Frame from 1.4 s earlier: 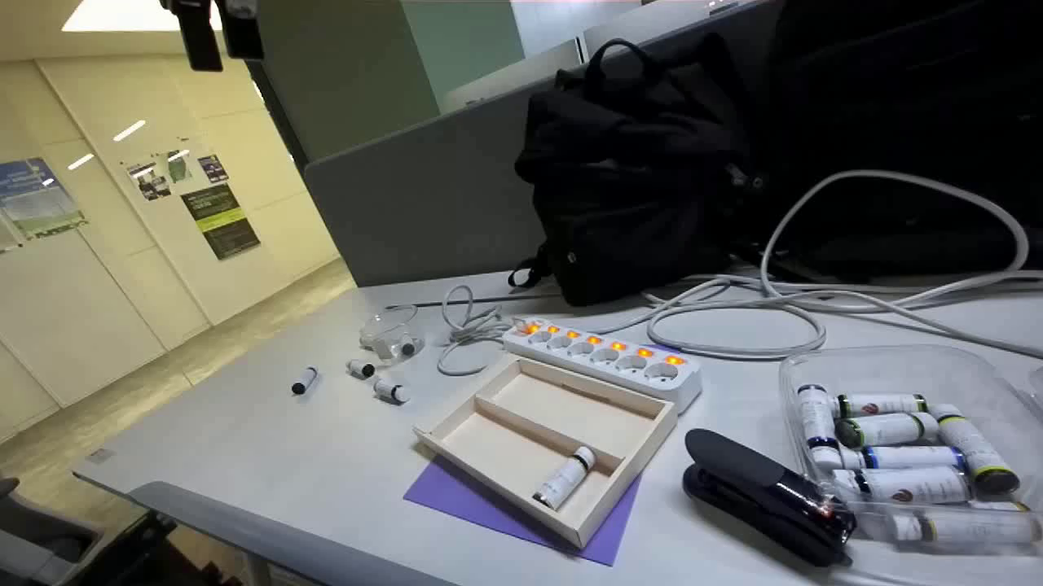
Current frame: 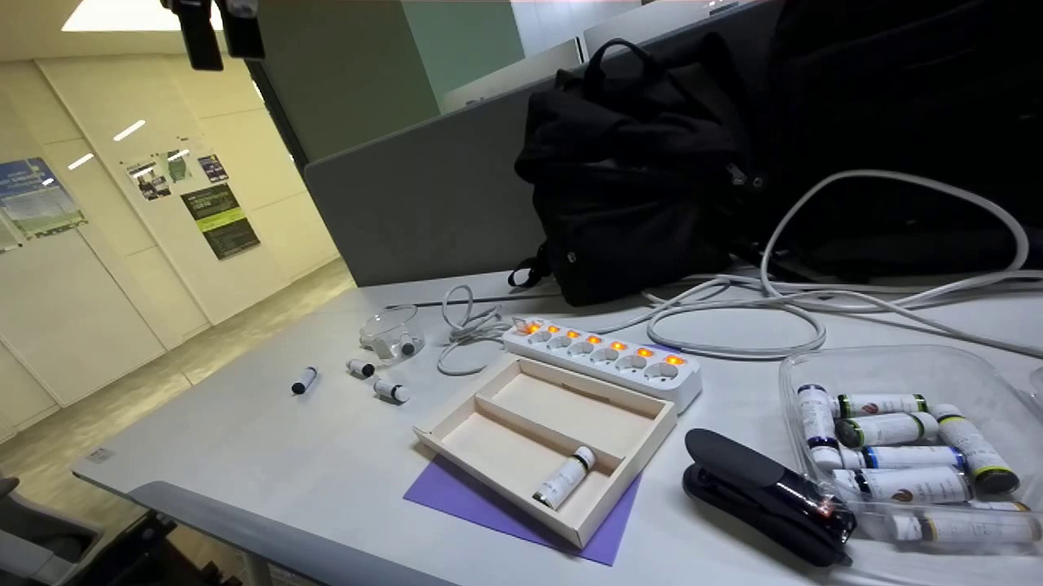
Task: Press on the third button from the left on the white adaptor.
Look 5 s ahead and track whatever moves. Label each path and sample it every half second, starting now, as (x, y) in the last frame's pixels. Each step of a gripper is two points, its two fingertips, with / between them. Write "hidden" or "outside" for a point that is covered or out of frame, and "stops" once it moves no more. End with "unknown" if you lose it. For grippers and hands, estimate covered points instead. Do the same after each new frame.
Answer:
black two-finger robot gripper: (207, 68)/(246, 57) (207, 68)/(246, 57) (207, 68)/(246, 57) (207, 68)/(246, 57) (240, 85)/(292, 87) (320, 101)/(376, 103) (406, 116)/(465, 116) (499, 141)/(554, 137) (579, 209)/(610, 208) (603, 244)/(617, 246) (607, 252)/(615, 254)

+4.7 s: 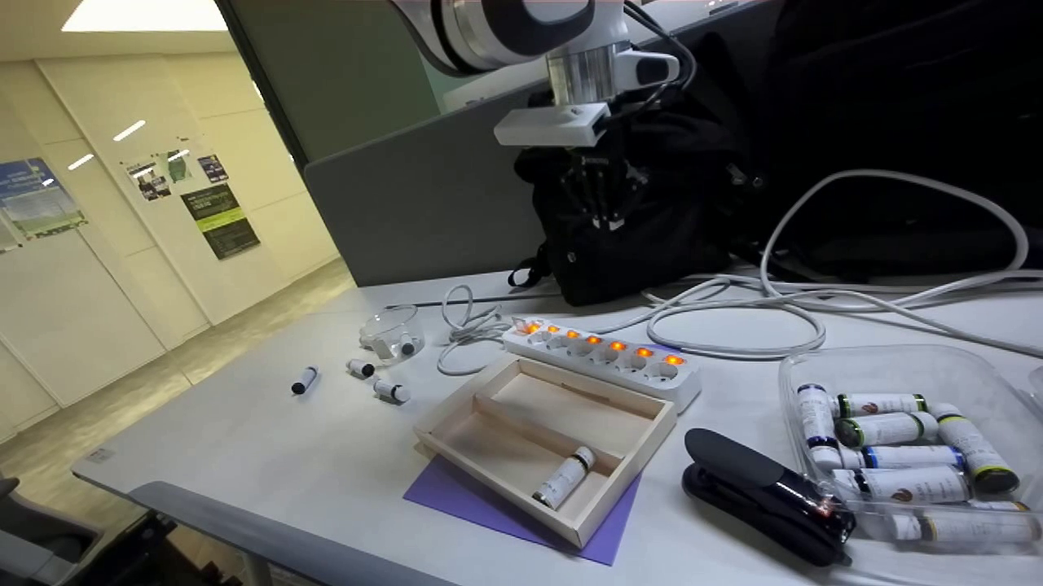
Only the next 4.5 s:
black two-finger robot gripper: (606, 247)/(614, 249) (610, 268)/(619, 270) (621, 310)/(628, 312) (623, 331)/(629, 332) (618, 335)/(625, 335) (613, 338)/(620, 338) (608, 341)/(616, 341) (609, 344)/(616, 344) (594, 302)/(601, 302) (579, 259)/(587, 259)

